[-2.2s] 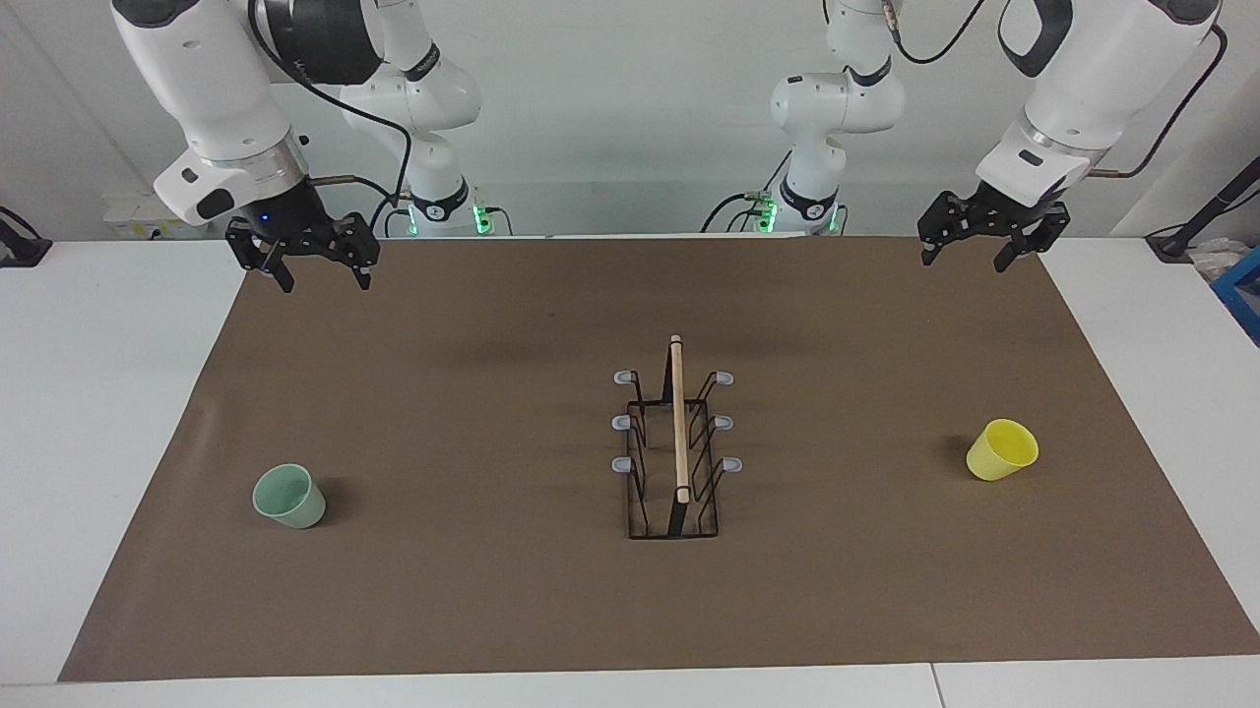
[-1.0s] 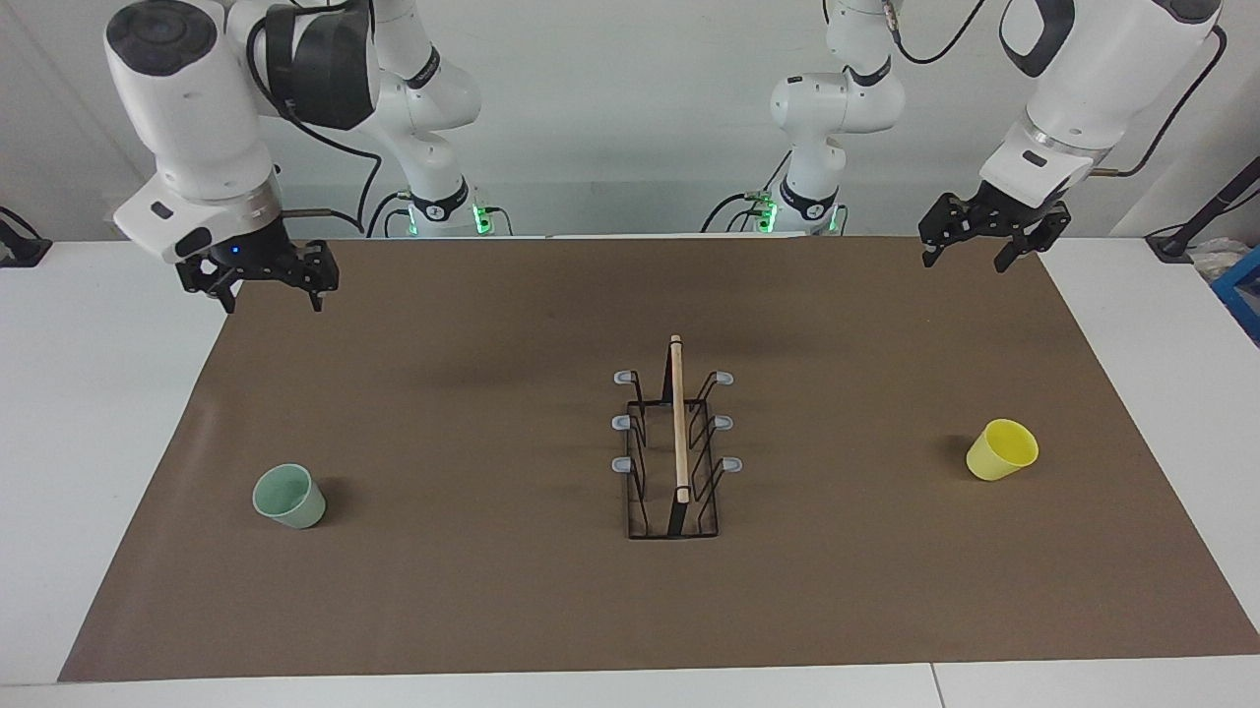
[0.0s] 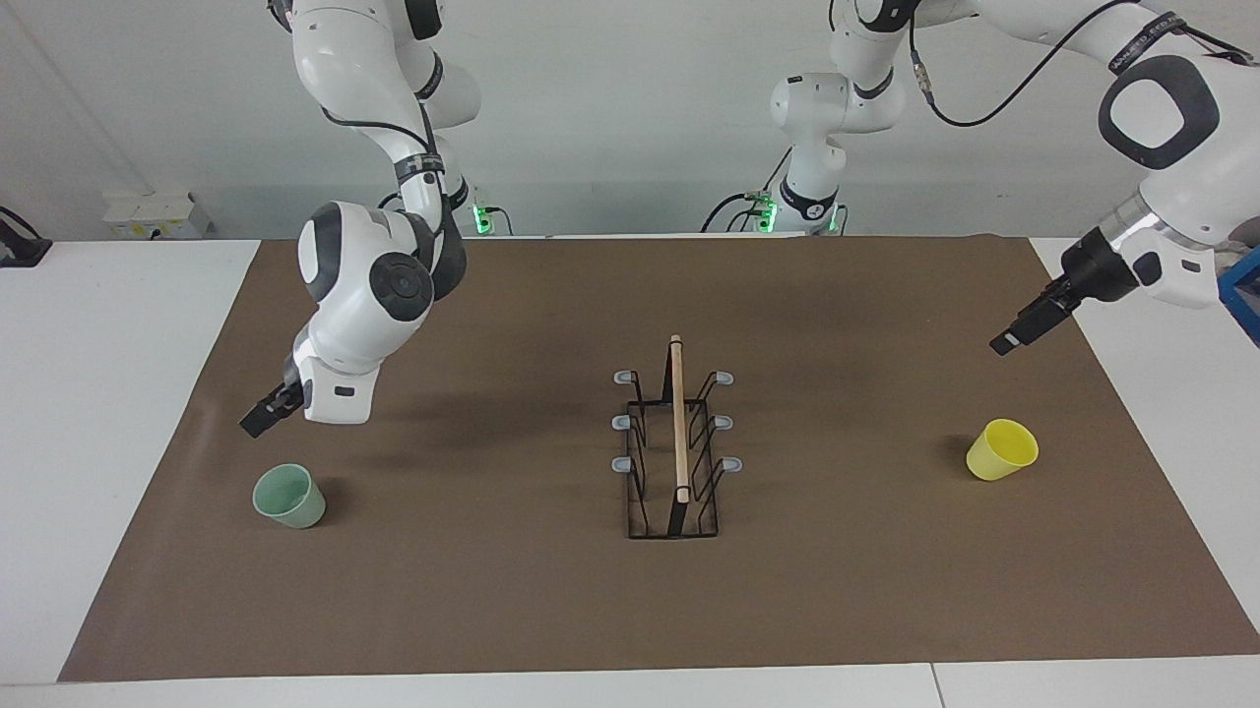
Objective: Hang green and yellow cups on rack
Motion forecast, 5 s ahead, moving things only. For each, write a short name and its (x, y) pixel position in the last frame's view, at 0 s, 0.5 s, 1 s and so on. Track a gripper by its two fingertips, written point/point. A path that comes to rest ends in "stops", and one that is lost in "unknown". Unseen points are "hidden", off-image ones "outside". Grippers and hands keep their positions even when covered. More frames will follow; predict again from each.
green cup: (289, 496) (289, 496) (289, 496) (289, 496) (289, 496) (285, 496) (268, 495) (262, 491) (257, 472) (281, 429) (331, 399)
yellow cup: (1002, 450) (1002, 450) (1002, 450) (1002, 450) (1002, 450) (1002, 450) (1003, 451) (1003, 455) (1008, 465) (1029, 466) (1052, 453)
robot's left gripper: (1003, 348)/(1027, 320) (1039, 403)/(1025, 356) (1087, 458)/(1050, 406) (1099, 473)/(1055, 424) (1066, 474)/(1022, 428) (1042, 467)/(996, 426) (1032, 479)/(980, 444) (1026, 488)/(972, 453) (1015, 499)/(976, 475) (1048, 506)/(1007, 479) (1084, 485)/(1050, 457)
robot's right gripper: (255, 427)/(305, 390) (274, 460)/(285, 407) (302, 490)/(306, 437) (321, 511)/(321, 459) (322, 518)/(321, 468) (296, 527)/(291, 479) (273, 533)/(267, 488) (267, 528)/(264, 498) (251, 521)/(249, 489) (269, 463)/(290, 433) (345, 430)/(375, 402)

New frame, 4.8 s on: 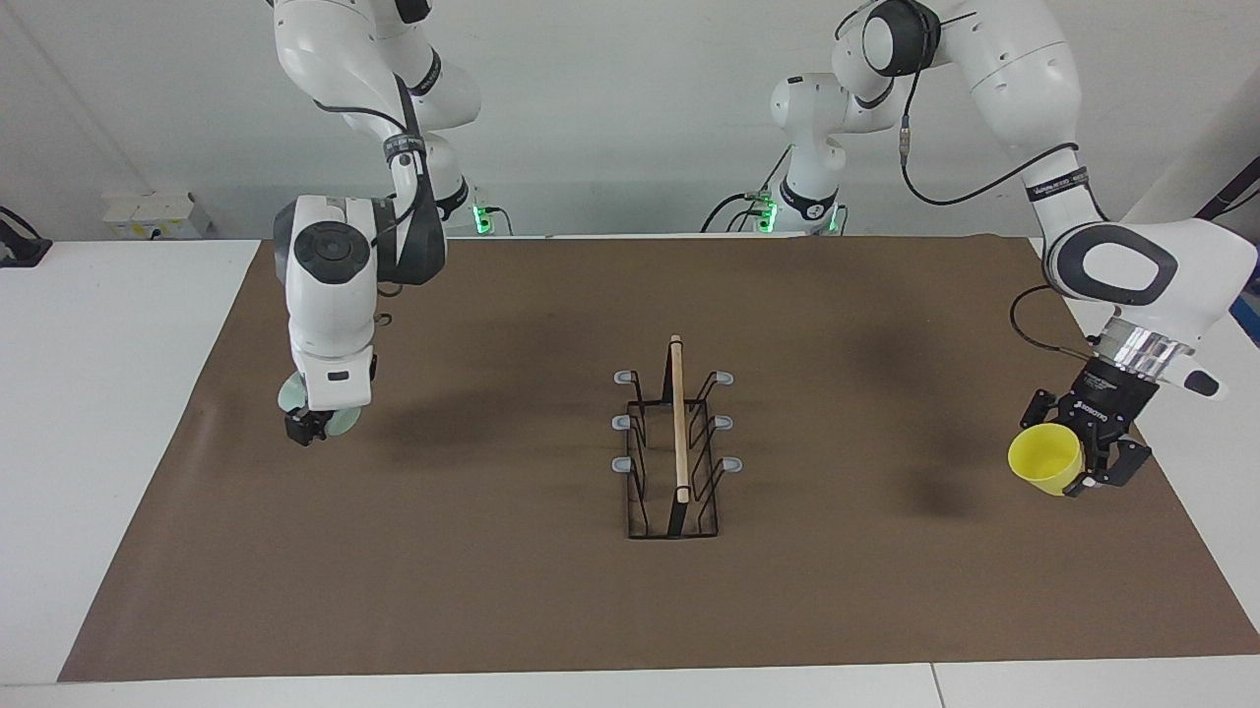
green cup: (319, 403) (376, 373) (443, 339) (457, 346) (511, 333) (540, 344) (584, 349) (603, 353) (616, 362) (620, 365) (619, 374)
yellow cup: (1045, 458) (1032, 433) (992, 400) (932, 380) (836, 385) (798, 385) (760, 392) (742, 390) (722, 381) (720, 393) (718, 391)
robot's left gripper: (1071, 495)/(1031, 468) (1070, 469)/(1047, 441) (997, 435)/(1001, 409) (915, 412)/(936, 391) (825, 408)/(856, 392) (771, 407)/(806, 397) (738, 416)/(774, 409) (718, 410)/(753, 403) (709, 398)/(748, 388) (709, 392)/(760, 376) (749, 392)/(806, 377)
robot's right gripper: (316, 437)/(344, 409) (381, 407)/(414, 379) (448, 381)/(476, 348) (466, 377)/(495, 344) (524, 361)/(557, 329) (554, 384)/(585, 353) (594, 381)/(623, 351) (603, 387)/(631, 357) (623, 388)/(650, 358) (620, 394)/(649, 366) (621, 401)/(649, 374)

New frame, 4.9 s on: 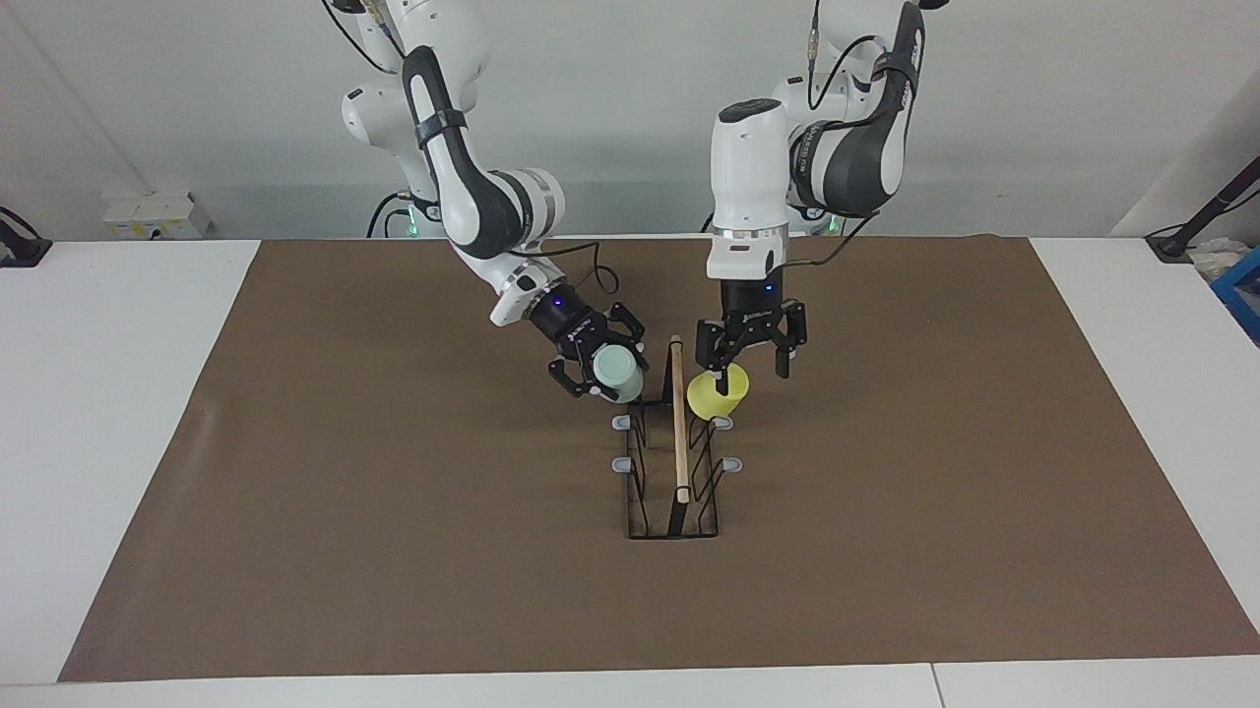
robot's left gripper: (734, 393)/(789, 377) (831, 385)/(894, 377) (923, 326)/(989, 331) (946, 289)/(1012, 295) (956, 268)/(1024, 274) stops
robot's right gripper: (621, 400)/(649, 372) (626, 400)/(654, 372) (615, 402)/(656, 360) (604, 390)/(651, 351) (571, 380)/(626, 340) (545, 395)/(597, 354) (494, 406)/(537, 354) (441, 379)/(477, 318) (408, 334)/(451, 274) (333, 315)/(389, 266) (285, 322)/(353, 288)

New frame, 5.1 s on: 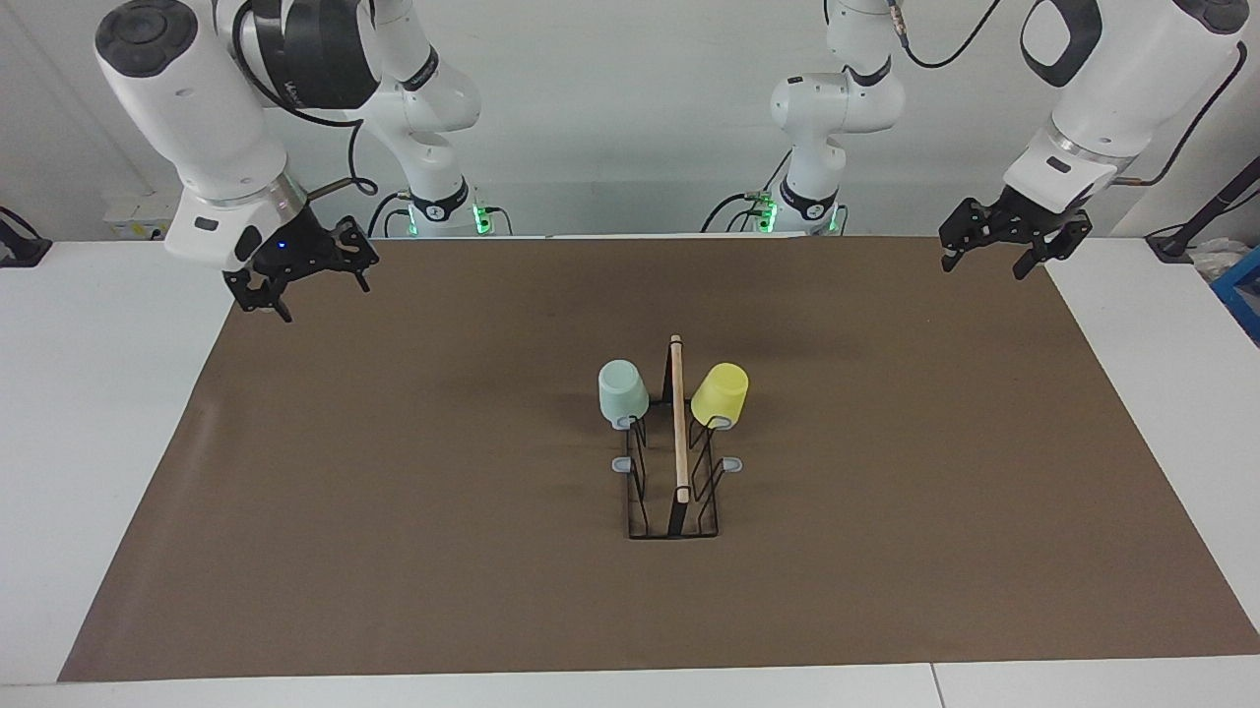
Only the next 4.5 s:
robot's right gripper: (289, 317)/(359, 288) (327, 287)/(394, 277) (300, 284)/(369, 280) (326, 280)/(396, 286) (321, 277)/(391, 283) (298, 295)/(366, 302) (305, 304)/(369, 310) (293, 308)/(359, 315) (275, 320)/(341, 326) (278, 311)/(346, 317)

